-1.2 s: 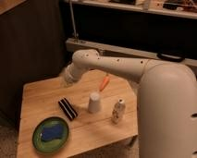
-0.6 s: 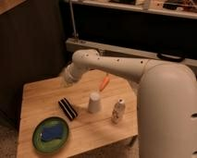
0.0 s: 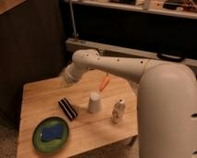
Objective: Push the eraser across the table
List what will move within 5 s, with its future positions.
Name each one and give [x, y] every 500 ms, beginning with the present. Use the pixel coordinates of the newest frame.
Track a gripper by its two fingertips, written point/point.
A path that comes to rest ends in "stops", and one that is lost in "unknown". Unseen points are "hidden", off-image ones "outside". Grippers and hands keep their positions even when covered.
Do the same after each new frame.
robot's right gripper: [61, 85]/[60, 84] [61, 85]/[60, 84] [61, 87]/[61, 85] [69, 102]/[69, 99] [72, 117]/[72, 115] [71, 120]/[71, 118] [71, 122]/[71, 120] [71, 121]/[71, 119] [73, 120]/[73, 118] [75, 118]/[75, 116] [72, 115]/[73, 113]

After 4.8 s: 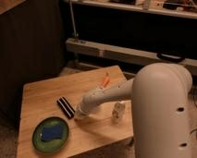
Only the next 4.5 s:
black eraser with white stripes: [66, 108] [64, 107] [60, 104] [57, 103] [55, 102] [52, 101] [48, 100] [44, 100] [40, 101] [39, 101]
robot's right gripper: [73, 116]/[73, 114] [71, 114]/[71, 112] [68, 110]/[68, 108] [66, 107]/[67, 105] [64, 104]/[65, 102] [62, 101]/[62, 100] [58, 99]/[58, 98] [53, 98]/[54, 96] [49, 97]/[50, 96] [49, 97]/[49, 95]

